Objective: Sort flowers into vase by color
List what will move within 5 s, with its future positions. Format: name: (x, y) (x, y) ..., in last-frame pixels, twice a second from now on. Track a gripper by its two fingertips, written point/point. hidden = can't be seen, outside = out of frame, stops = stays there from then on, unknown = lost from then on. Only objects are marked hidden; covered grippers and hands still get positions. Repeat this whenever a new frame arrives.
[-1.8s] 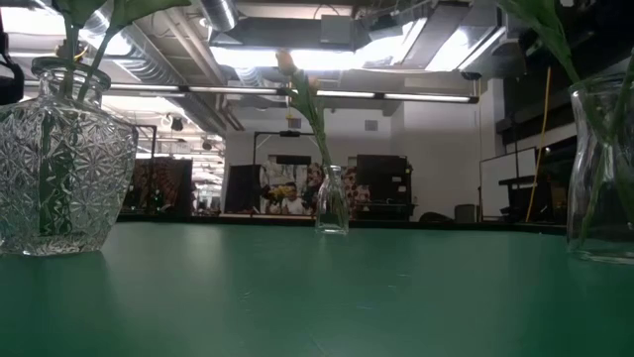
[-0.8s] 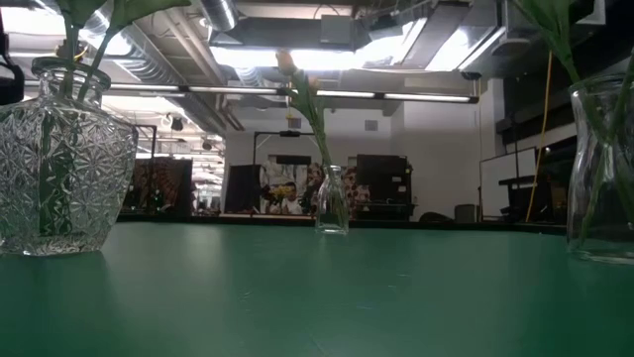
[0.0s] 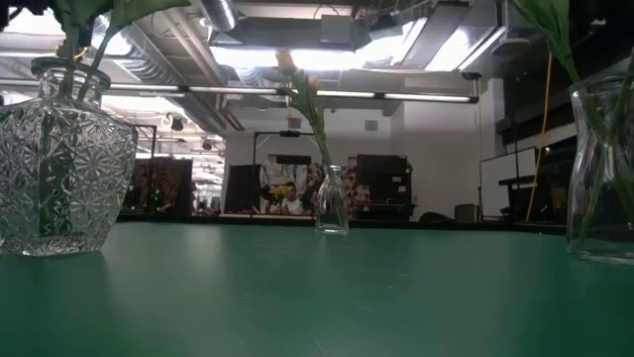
robot's left gripper: outside (126, 13)/outside (116, 25)/outside outside outside (118, 31)/(79, 7) (136, 43)/(105, 22) (146, 52)/(121, 30) stops
robot's right gripper: outside outside outside/(532, 9) outside outside/(537, 16) (544, 16)/(517, 38) (535, 44)/(511, 59) (529, 63)/(508, 74) stops

